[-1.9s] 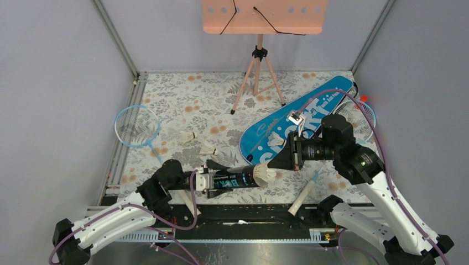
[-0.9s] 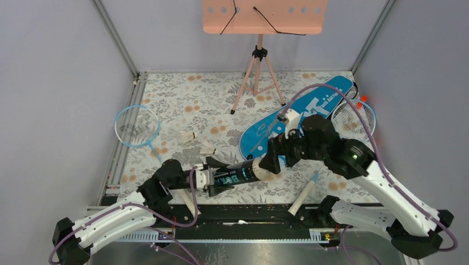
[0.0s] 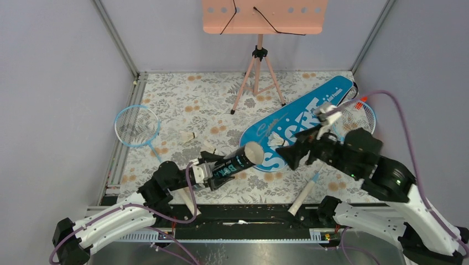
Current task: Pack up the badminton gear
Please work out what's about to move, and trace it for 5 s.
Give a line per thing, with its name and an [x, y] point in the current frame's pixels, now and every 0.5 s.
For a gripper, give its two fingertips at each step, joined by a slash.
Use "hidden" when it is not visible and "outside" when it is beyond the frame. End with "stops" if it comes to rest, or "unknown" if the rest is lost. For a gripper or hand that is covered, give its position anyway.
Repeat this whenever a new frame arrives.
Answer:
black shuttlecock tube: [232, 165] [207, 145] [202, 143] [211, 148] [226, 158] [231, 164] stops
white shuttlecock: [277, 141] [277, 141] [277, 141] [274, 136] [273, 142] [279, 148] [270, 152] [258, 157] [257, 159] [256, 159] hidden
robot's left gripper: [230, 158]/[235, 176] [207, 138]/[220, 149] [202, 136]/[215, 146] [206, 138]/[219, 148] [225, 153]/[232, 168] [230, 160]/[234, 178] stops
robot's right gripper: [274, 148]/[292, 134] [271, 134]/[293, 131] [271, 138]/[284, 134] [282, 138]/[282, 138] [276, 139]/[276, 139] [276, 145]/[276, 145] [271, 146]/[271, 146] [258, 150]/[260, 148] [260, 157]/[271, 145] [257, 155]/[270, 145] [245, 158]/[258, 145]

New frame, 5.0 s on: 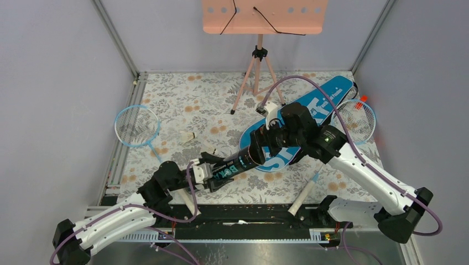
black shuttlecock tube: [233, 165] [225, 156] [222, 146] [228, 144] [232, 144] [248, 143] [260, 144] [253, 151] [253, 152] [253, 152] [256, 145]
white shuttlecock: [209, 151] hidden hidden [209, 151] [209, 151] [209, 151] hidden [209, 151] [212, 148] [209, 134] [212, 118]
robot's left gripper: [230, 162]/[234, 178] [228, 154]/[235, 170] [226, 136]/[234, 149] [235, 136]/[240, 149] [238, 137]/[242, 152] [222, 136]/[231, 157] [187, 141]/[203, 135] [199, 150]/[208, 146] [206, 145]/[208, 145] [205, 133]/[206, 133] [202, 122]/[202, 122]
robot's right gripper: [245, 157]/[258, 145] [288, 140]/[304, 122] [243, 162]/[250, 144] [224, 168]/[229, 149] [220, 166]/[223, 150] [239, 162]/[246, 148] [262, 158]/[271, 143] [262, 162]/[269, 147] [261, 163]/[268, 147] [261, 163]/[268, 148] [265, 155]/[274, 141]

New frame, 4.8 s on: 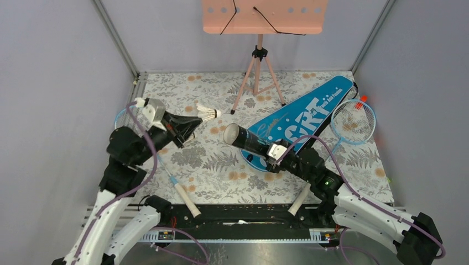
black shuttlecock tube: [256, 145] [256, 145] [256, 148] [256, 152] [256, 155] [258, 149] stops
white shuttlecock: [209, 113] [220, 127] [228, 137] hidden hidden [236, 138] stops
white shuttlecock: [188, 136] hidden hidden hidden hidden [188, 136] [188, 136] [189, 135] [191, 134] [193, 132] [206, 106]
robot's left gripper: [202, 118]/[202, 118] [213, 132]/[213, 132] [227, 144]/[227, 145] [243, 154]/[243, 154] [244, 148]/[244, 158] [202, 126]/[218, 150] [171, 122]/[190, 118] [185, 134]/[195, 127] [191, 130]/[195, 127] [194, 128]/[194, 128] [203, 106]/[203, 106]
robot's right gripper: [264, 157]/[271, 142] [266, 156]/[274, 141] [263, 161]/[270, 145] [261, 167]/[266, 150] [263, 166]/[267, 150] [267, 160]/[274, 145] stops

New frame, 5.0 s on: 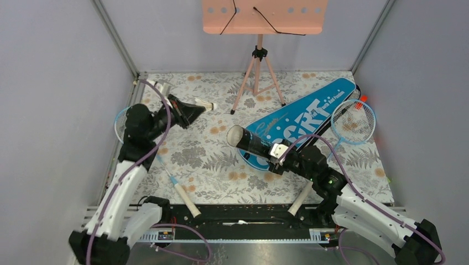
black shuttlecock tube: [257, 146] [257, 148] [257, 151] [257, 154] [259, 154] [260, 154] [260, 154] [259, 157] [259, 157] [260, 153] [265, 138]
white shuttlecock: [206, 106] hidden hidden hidden hidden [236, 147] [237, 148] [234, 149] [234, 149] [237, 145] [257, 111]
robot's left gripper: [205, 107]/[205, 108] [220, 137]/[220, 137] [235, 146]/[235, 146] [246, 152]/[246, 152] [239, 147]/[240, 154] [229, 135]/[235, 163] [220, 122]/[235, 144] [234, 126]/[246, 149] [240, 125]/[251, 149] [214, 118]/[230, 143] [186, 122]/[205, 138]
robot's right gripper: [267, 160]/[274, 145] [266, 161]/[273, 145] [265, 165]/[270, 149] [265, 167]/[270, 151] [265, 166]/[270, 149] [265, 165]/[270, 149] [264, 166]/[270, 150] [265, 170]/[269, 153] [265, 170]/[270, 153] [265, 164]/[270, 147] [262, 149]/[273, 136]

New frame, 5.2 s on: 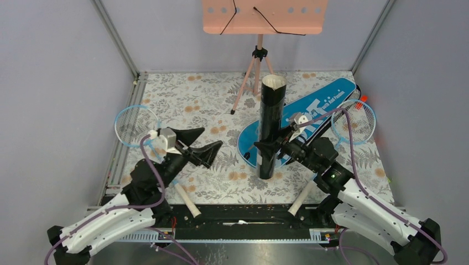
black shuttlecock tube: [270, 127] [254, 134] [248, 135] [237, 134] [198, 122] [188, 114] [195, 108] [203, 102] [203, 99] [194, 101] [184, 119]
white shuttlecock: [273, 82] [253, 85] [246, 92] [231, 96] [188, 93] [180, 80] [190, 73] [200, 66] [201, 64] [189, 66] [173, 84]
robot's left gripper: [205, 127]/[222, 140] [242, 125]/[255, 141] [254, 129]/[261, 140] [244, 129]/[253, 141] [196, 119]/[212, 124] [182, 112]/[197, 111] [195, 97]/[210, 98] [204, 91]/[218, 95] [199, 92]/[213, 96] [189, 96]/[204, 99] [180, 115]/[195, 117]
robot's right gripper: [255, 142]/[265, 131] [241, 151]/[249, 140] [236, 155]/[243, 141] [245, 159]/[255, 139] [270, 151]/[289, 144] [294, 142]/[316, 144] [311, 141]/[330, 151] [312, 142]/[332, 152] [309, 143]/[329, 151] [283, 146]/[301, 147] [228, 161]/[237, 155]

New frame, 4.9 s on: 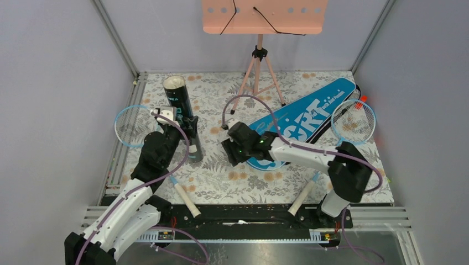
black shuttlecock tube: [184, 118] [182, 125] [183, 126] [192, 130] [221, 144] [238, 152] [243, 152] stops
white shuttlecock: [174, 83] [171, 90] [172, 92] [186, 100] [227, 126] [251, 144] [257, 144] stops
clear plastic tube lid: [223, 163] [223, 163] [225, 163] [242, 166] [276, 152] [276, 141] [263, 139] [259, 140] stops
robot's left gripper: [181, 114]/[196, 115] [178, 120]/[193, 122] [178, 121]/[193, 123] [189, 124]/[203, 130] [231, 143]/[236, 159] [244, 147]/[247, 163] stops
robot's right gripper: [230, 160]/[240, 154] [229, 170]/[236, 165] [233, 167]/[234, 167] [246, 163]/[246, 163] [287, 149]/[287, 149] [282, 135]/[282, 135] [269, 135]/[269, 135] [267, 135]/[267, 135] [268, 137]/[270, 135] [264, 139]/[274, 132] [266, 146]/[279, 136]

